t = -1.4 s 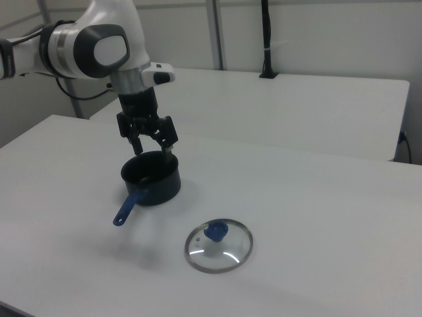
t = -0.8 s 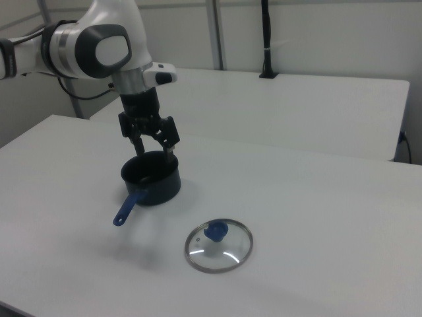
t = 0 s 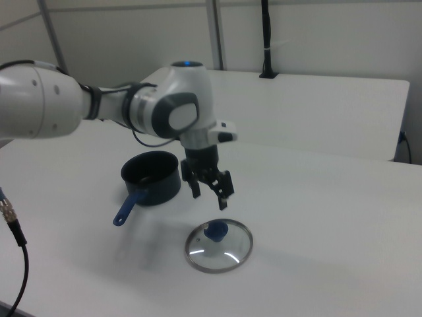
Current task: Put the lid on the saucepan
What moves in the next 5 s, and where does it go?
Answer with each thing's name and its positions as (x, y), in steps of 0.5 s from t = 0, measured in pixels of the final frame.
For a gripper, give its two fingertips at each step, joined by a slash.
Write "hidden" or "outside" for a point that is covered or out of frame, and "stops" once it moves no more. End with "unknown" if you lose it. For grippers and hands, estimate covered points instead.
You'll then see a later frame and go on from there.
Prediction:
glass lid with blue knob: (219, 245) (219, 245) (216, 238) (202, 205) (188, 172) (168, 166) (148, 162) (147, 163) stops
gripper: (221, 208)/(197, 197) (229, 233)/(202, 223) (225, 236)/(207, 230) (231, 219)/(213, 213) (195, 163)/(179, 159) (161, 155)/(147, 152) (150, 154)/(137, 151) (149, 155)/(136, 153) (151, 156)/(133, 152) (151, 133)/(129, 128) (160, 140)/(135, 132)

